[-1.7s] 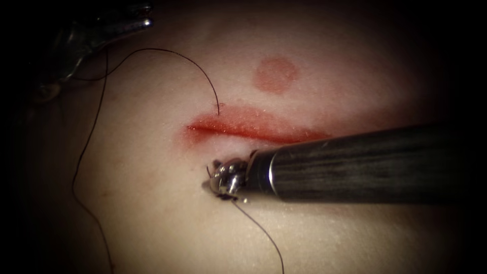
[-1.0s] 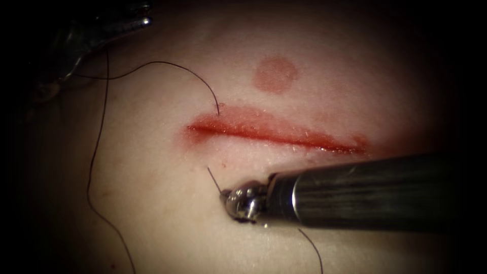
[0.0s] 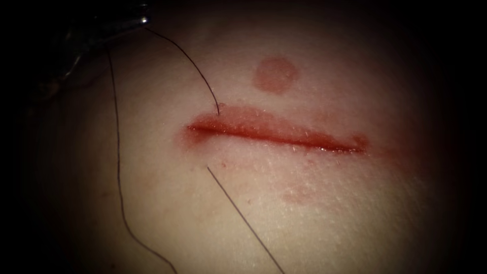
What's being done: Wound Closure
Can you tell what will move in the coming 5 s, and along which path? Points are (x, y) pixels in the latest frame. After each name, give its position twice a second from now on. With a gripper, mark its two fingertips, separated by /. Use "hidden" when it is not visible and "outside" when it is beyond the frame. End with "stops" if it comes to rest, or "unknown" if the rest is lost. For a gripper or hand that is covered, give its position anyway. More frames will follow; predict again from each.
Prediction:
black suture thread: (171, 148) (173, 152) (175, 156) (177, 160) (177, 160) (177, 160) (177, 160) (177, 159) (177, 157) (182, 153) (190, 151)
right gripper: outside outside outside (314, 172)/(286, 217) (274, 170)/(252, 207) (234, 168)/(218, 197) (216, 168)/(207, 186) (218, 179)/(215, 184) (229, 195)/(227, 198) outside outside

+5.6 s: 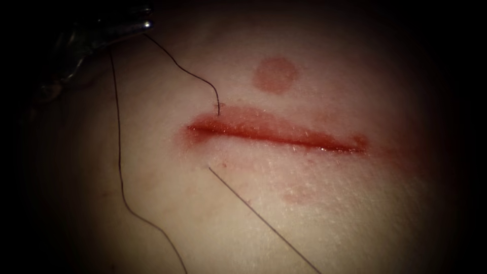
black suture thread: (183, 158) (181, 160) (186, 162) (192, 163) (192, 164) (190, 164) (188, 169) (186, 174) (183, 183) (181, 180) (174, 174)
curved suture needle: hidden hidden hidden hidden hidden hidden hidden hidden (85, 84) (105, 86) (168, 119)
left gripper: (151, 10)/(152, 25) (151, 11)/(153, 25) (151, 11)/(153, 25) (151, 11)/(153, 25) (150, 12)/(152, 27) (148, 14)/(151, 29) (129, 39)/(130, 54) (110, 63)/(109, 78) (103, 93)/(102, 104) (146, 99)/(146, 108) (144, 94)/(144, 126)
right gripper: outside outside outside outside outside outside outside (219, 111)/(196, 164) (235, 125)/(213, 180) (251, 136)/(229, 189) (258, 136)/(237, 189)

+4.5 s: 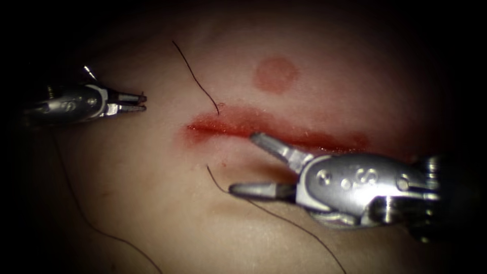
black suture thread: (181, 180) (174, 174) stops
curved suture needle: (105, 86) (168, 119) stops
left gripper: (146, 99)/(146, 108) (144, 94)/(144, 126) (134, 80)/(138, 115) (139, 77)/(142, 113) (190, 109)/(190, 151) (283, 190)/(275, 240) (363, 232)/(355, 270) (349, 239)/(337, 269) (347, 246)/(334, 272) (348, 251)/(335, 273) (352, 255)/(337, 273)
right gripper: (251, 136)/(229, 189) (258, 136)/(237, 189) (259, 145)/(239, 197) (274, 148)/(256, 200) (309, 149)/(296, 201) (378, 143)/(367, 191) (399, 139)/(388, 184) (397, 141)/(387, 186) (389, 145)/(378, 191) (385, 147)/(373, 194) (382, 148)/(372, 194)

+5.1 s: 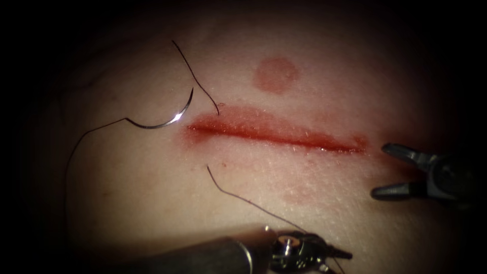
black suture thread: (174, 171) (174, 170) (174, 170) (166, 170) (158, 170) (166, 166) (174, 163) (179, 160) (181, 157) stops
left gripper: (352, 256)/(338, 273) (338, 243)/(329, 256) (324, 230)/(321, 237) (267, 192)/(265, 201) (209, 154)/(208, 164) (215, 134)/(214, 144) (221, 113)/(220, 124) (227, 98)/(226, 108) (232, 89)/(231, 100) (232, 88)/(232, 97) (232, 86)/(232, 95)
right gripper: (382, 148)/(371, 194) (379, 148)/(368, 194) (377, 149)/(365, 195) (318, 137)/(312, 164) (259, 126)/(258, 133) (228, 137)/(226, 143) (196, 148)/(195, 153) (178, 151)/(177, 156) (181, 142)/(180, 148) (178, 139)/(174, 153) (174, 136)/(168, 159)

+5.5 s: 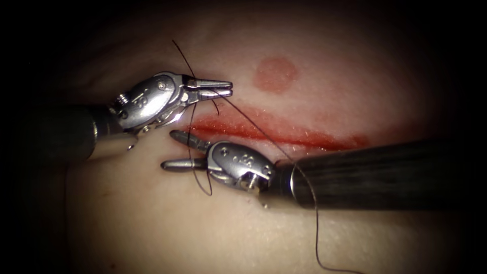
black suture thread: (185, 161) (182, 163) (174, 169) (164, 176) (164, 179) (166, 182) (171, 177) (172, 167) (173, 162) (174, 166) (178, 170)
left gripper: (232, 84)/(232, 93) (234, 100)/(233, 108) (215, 118)/(213, 126) (199, 135)/(198, 144) (200, 165)/(199, 174) (202, 190)/(202, 199) (209, 140)/(208, 150) (203, 104)/(203, 113) (201, 86)/(201, 94) (202, 104)/(201, 112) (193, 136)/(192, 142)
right gripper: (170, 133)/(161, 165) (167, 122)/(156, 155) (181, 101)/(167, 135) (197, 88)/(183, 122) (199, 84)/(185, 118) (187, 100)/(174, 132) (169, 140)/(164, 166) (166, 154)/(161, 185) (163, 161)/(159, 197) (162, 156)/(157, 193) (168, 142)/(162, 181)

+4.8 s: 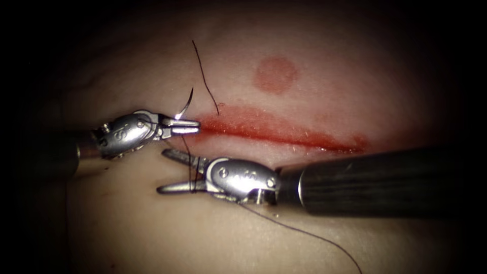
black suture thread: (176, 169) (180, 171) (180, 170) (181, 167) (183, 159) (183, 156) (183, 154) (181, 153) stops
left gripper: (199, 124)/(199, 131) (184, 154)/(183, 160) (190, 152)/(189, 159) (197, 147)/(197, 153) (205, 127)/(205, 133) (204, 125)/(204, 132) (205, 125)/(205, 132) (206, 126)/(205, 132) (197, 100)/(196, 106) (188, 73)/(187, 80) (183, 58)/(182, 64)
right gripper: (162, 151)/(157, 190) (177, 129)/(170, 167) (194, 107)/(181, 140) (210, 86)/(191, 116) (219, 72)/(197, 98) (213, 63)/(191, 87) (212, 58)/(191, 80) (196, 62)/(193, 65) (198, 82)/(195, 86) (200, 102)/(197, 106) (201, 114)/(199, 119)

